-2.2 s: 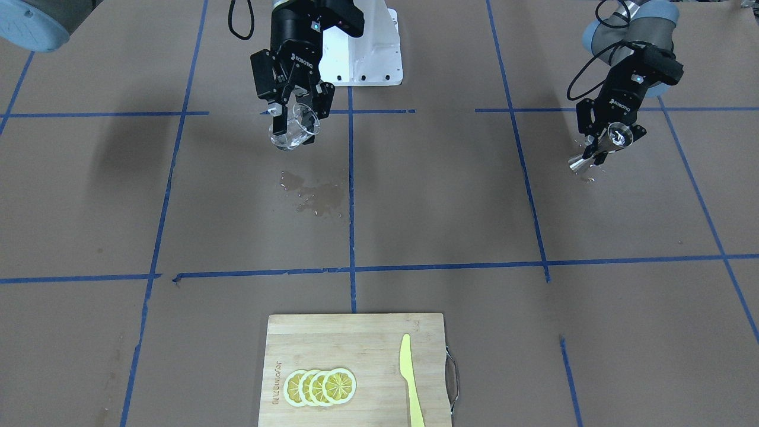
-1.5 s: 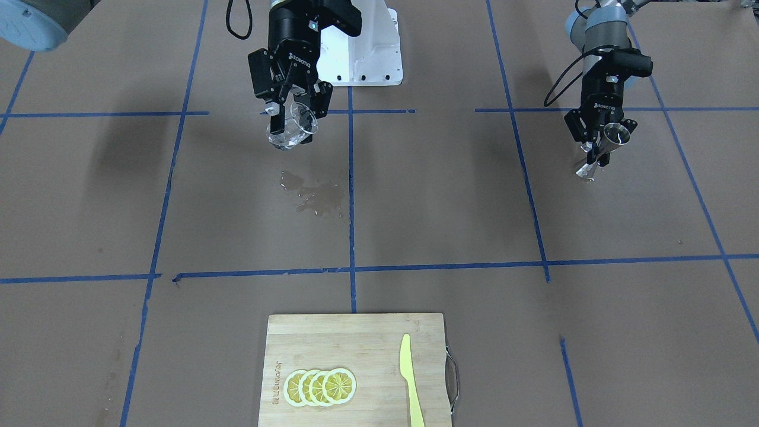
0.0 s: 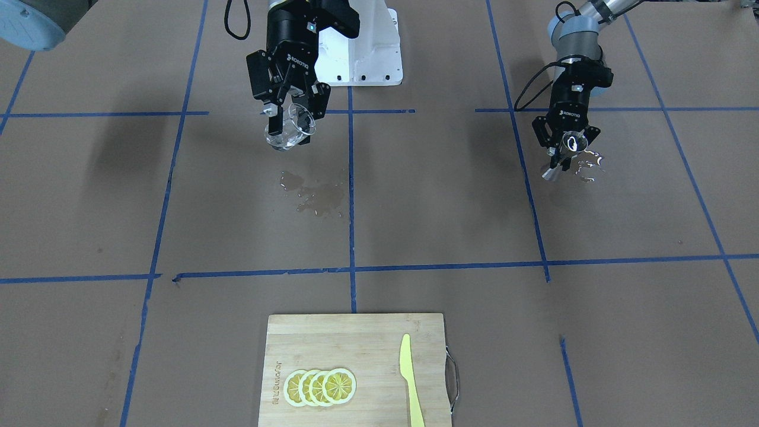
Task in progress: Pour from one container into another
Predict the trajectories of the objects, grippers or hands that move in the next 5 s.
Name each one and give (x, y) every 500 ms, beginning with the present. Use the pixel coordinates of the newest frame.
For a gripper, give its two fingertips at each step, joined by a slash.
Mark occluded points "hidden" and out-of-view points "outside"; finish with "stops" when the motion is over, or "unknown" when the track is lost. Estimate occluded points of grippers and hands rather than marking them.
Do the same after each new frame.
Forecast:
steel jigger: (566, 155) (563, 158) (561, 160) (560, 162) (560, 163) (559, 164) (559, 164) (557, 164) stops
robot's left gripper: (574, 171)/(564, 169) (569, 174)/(559, 172) (567, 177)/(558, 174) (568, 179)/(559, 177) (567, 180)/(558, 178) (566, 180)/(557, 178) (565, 180)/(556, 178) (564, 180)/(555, 177) (561, 178)/(551, 176) stops

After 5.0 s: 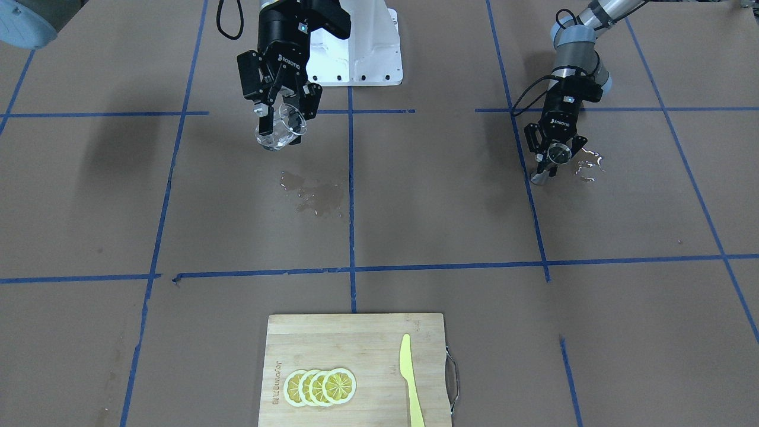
robot's left gripper: (558, 177)/(548, 175) (561, 178)/(546, 174) (561, 178)/(546, 174) (569, 176)/(542, 169) (586, 170)/(547, 158) (594, 157)/(552, 145) (601, 145)/(556, 131) (632, 145)/(585, 128) (697, 174)/(645, 154) outside/(735, 179) outside

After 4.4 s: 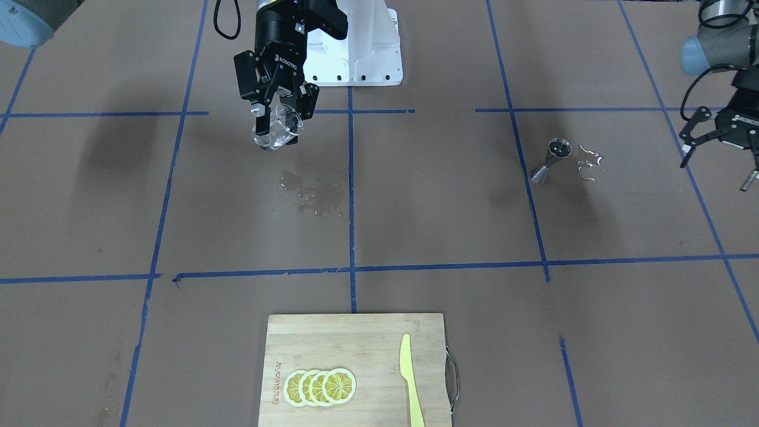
clear glass measuring cup: (276, 126) (276, 125) (276, 124) (276, 124) (275, 123) (275, 123) (267, 126) (231, 141) (198, 154) (176, 161) (163, 177)
robot's left gripper: outside/(723, 177) outside outside outside outside outside outside outside stops
robot's right gripper: (289, 146)/(261, 137) (288, 145)/(261, 136) (288, 144)/(260, 136) (288, 143)/(260, 134) (288, 143)/(260, 134) (288, 143)/(259, 134) (271, 151)/(242, 143) (227, 164)/(195, 160) (194, 176)/(162, 172) (183, 186)/(152, 183) (177, 195)/(149, 194)

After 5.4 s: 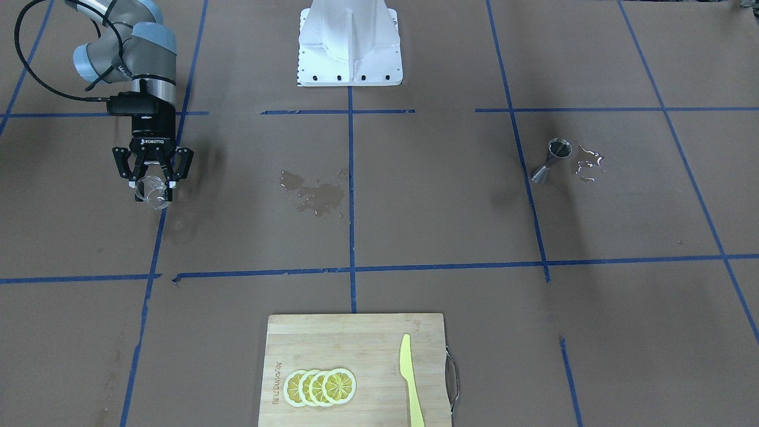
robot's right gripper: (166, 207)/(141, 207) (165, 210)/(140, 210) (166, 210)/(142, 210) (163, 210)/(139, 210) (166, 208)/(134, 208) (172, 204)/(128, 204) (169, 203)/(125, 204) (159, 204)/(112, 203) (148, 213)/(96, 212) (91, 250)/(31, 251) outside

